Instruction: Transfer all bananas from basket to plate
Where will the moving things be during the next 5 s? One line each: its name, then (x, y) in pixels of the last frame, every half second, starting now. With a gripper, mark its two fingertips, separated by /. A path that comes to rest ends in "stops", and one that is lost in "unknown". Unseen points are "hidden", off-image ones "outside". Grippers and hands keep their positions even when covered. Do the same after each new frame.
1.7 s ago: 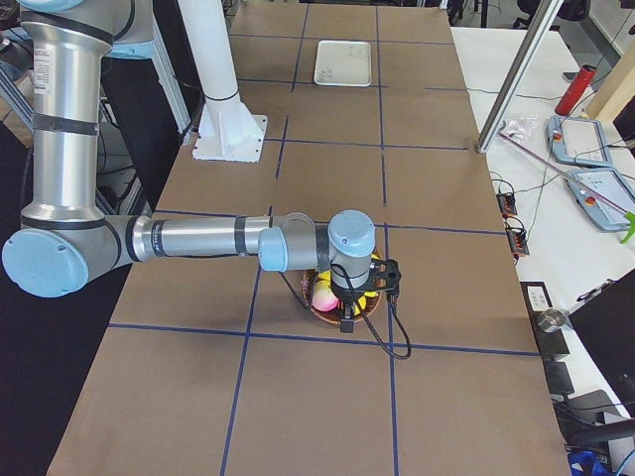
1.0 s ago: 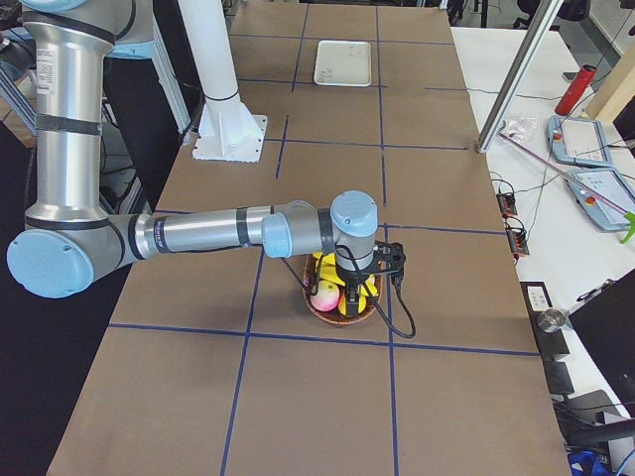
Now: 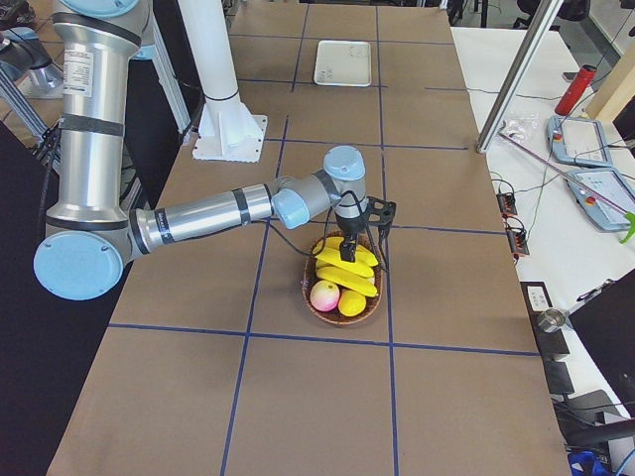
yellow banana: (345, 263) (345, 263) (345, 263) (350, 255) (359, 239) (369, 223) (372, 178) (374, 132) (371, 108) (366, 92) (366, 85)
robot's left gripper: outside outside outside outside outside outside outside outside/(375, 2) (377, 31)/(374, 35) (376, 48)/(376, 50) (372, 64)/(376, 63)
robot's right gripper: (362, 232)/(354, 259) (350, 239)/(341, 264) (335, 246)/(328, 270) (332, 252)/(328, 267) (333, 248)/(330, 259) (348, 227)/(346, 239) (372, 183)/(372, 195) (368, 133)/(369, 144) (358, 106)/(359, 116) (355, 92)/(356, 102) (355, 83)/(355, 93)

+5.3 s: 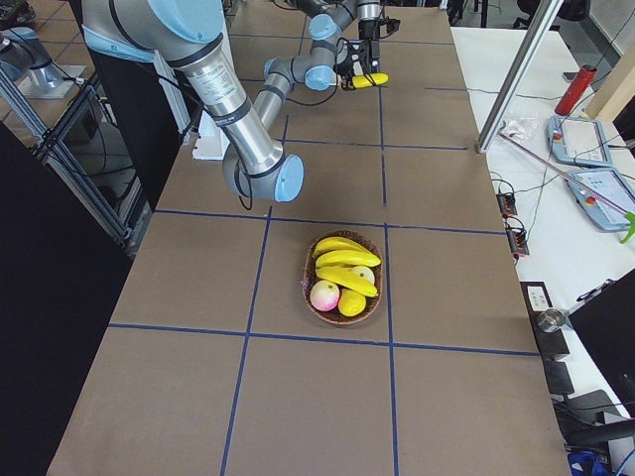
yellow banana: (365, 81) (365, 81) (364, 81) (365, 80) (367, 79) (360, 68) (351, 55) (345, 47) stops
robot's left gripper: (368, 72)/(374, 71) (367, 80)/(374, 78) (369, 84)/(374, 83) (370, 85)/(373, 84) (373, 82)/(377, 81) (379, 66)/(383, 66) (364, 51)/(367, 54) (351, 47)/(353, 50) (349, 45)/(352, 50) (356, 35)/(360, 41) (366, 32)/(369, 36)
robot's right gripper: (354, 79)/(354, 89) (353, 77)/(352, 87) (353, 76)/(352, 87) (353, 72)/(352, 91) (355, 70)/(354, 92) (366, 96)/(365, 115) (383, 128)/(384, 147) (392, 149)/(395, 170) (394, 153)/(397, 174) (392, 167)/(396, 188) (370, 205)/(376, 228)

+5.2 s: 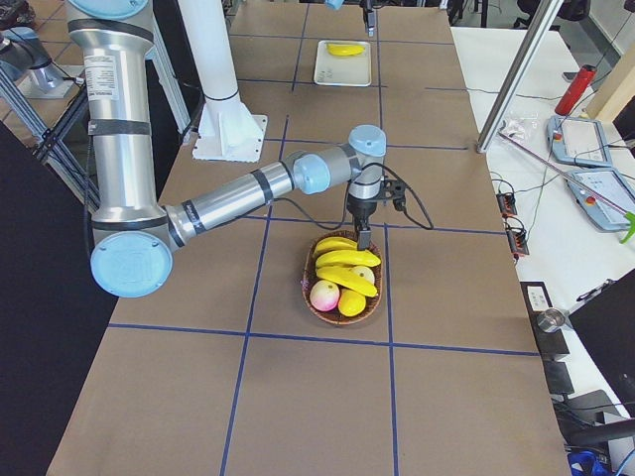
yellow banana: (347, 281) (347, 281) (347, 281) (347, 281) (346, 281) (344, 283) (347, 284) (350, 285) (368, 255) (386, 179) (385, 143)
robot's left gripper: (367, 32)/(370, 36) (368, 32)/(371, 36) (368, 32)/(371, 36) (368, 32)/(371, 36) (368, 32)/(370, 36) (368, 32)/(370, 36) (368, 32)/(371, 36) (368, 33)/(371, 37) (369, 33)/(372, 36) (377, 37)/(380, 40) (376, 54)/(384, 54)
robot's right gripper: (360, 219)/(365, 243) (344, 255)/(341, 280) (345, 263)/(338, 288) (341, 264)/(335, 288) (337, 269)/(331, 292) (335, 275)/(331, 290) (336, 274)/(333, 285) (339, 278)/(337, 289) (355, 250)/(355, 261) (378, 186)/(379, 197) (374, 125)/(374, 135)

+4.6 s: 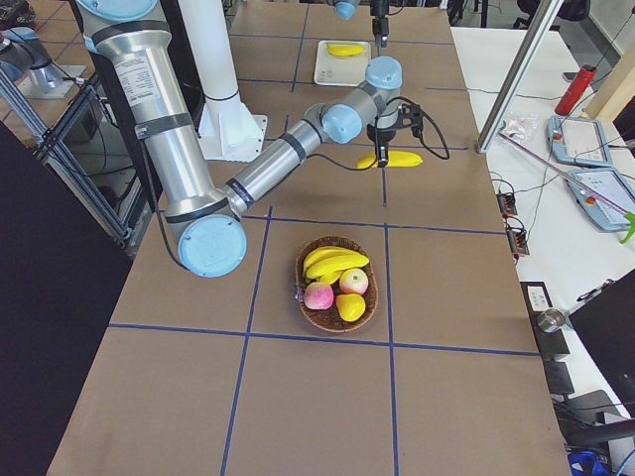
yellow banana: (390, 160) (383, 137) (376, 115) (369, 93) (366, 89) (364, 86) (364, 86) (363, 82) (363, 72) (363, 61) (358, 57)
robot's left gripper: (377, 42)/(382, 43) (376, 57)/(384, 56) (373, 71)/(385, 68) (368, 81)/(380, 78) (364, 85)/(376, 82) (363, 88)/(373, 86) (365, 90)/(370, 89) (368, 87)/(372, 86) (375, 80)/(380, 79) (384, 60)/(389, 60) (364, 53)/(368, 55)
robot's right gripper: (379, 170)/(381, 180) (371, 117)/(372, 128) (361, 99)/(362, 110) (354, 88)/(354, 99) (351, 83)/(351, 94) (350, 83)/(350, 93) (350, 83)/(350, 93) (351, 74)/(351, 96) (364, 79)/(363, 103) (376, 111)/(375, 131) (385, 136)/(387, 156)

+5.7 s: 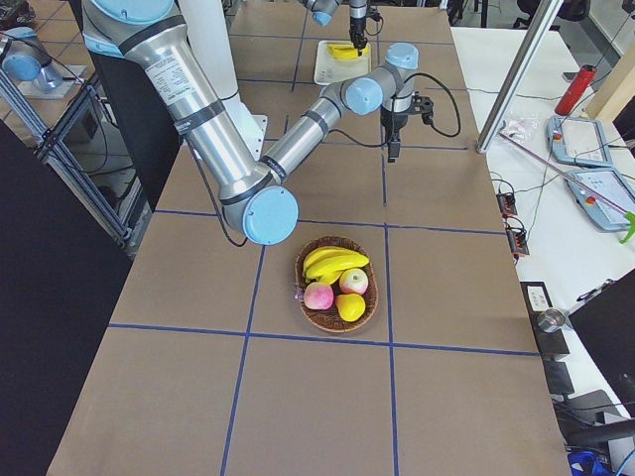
robot's right gripper: (387, 141)/(390, 161) (387, 141)/(390, 161) (389, 143)/(392, 163) (385, 165)/(392, 185) (356, 204)/(365, 226) (341, 235)/(350, 258) (337, 242)/(346, 265) (332, 246)/(340, 269) (331, 247)/(340, 269) (331, 241)/(340, 262) (332, 239)/(341, 260)

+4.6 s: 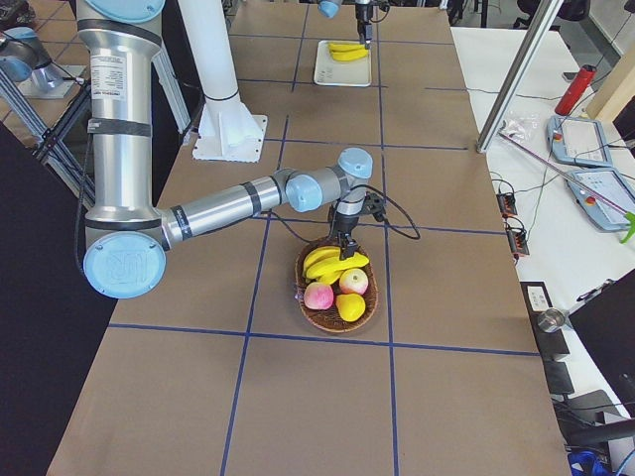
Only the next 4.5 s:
yellow banana: (337, 264) (337, 264) (337, 264) (337, 264) (337, 264) (337, 264) (338, 264) (338, 264) (341, 254) (346, 232)
robot's right gripper: (332, 238)/(341, 259) (330, 242)/(339, 263) (326, 250)/(336, 270) (328, 255)/(338, 275) (328, 258)/(338, 278) (327, 257)/(337, 276) (325, 261)/(333, 277) (326, 263)/(332, 274) (331, 261)/(336, 270) (336, 230)/(341, 239)

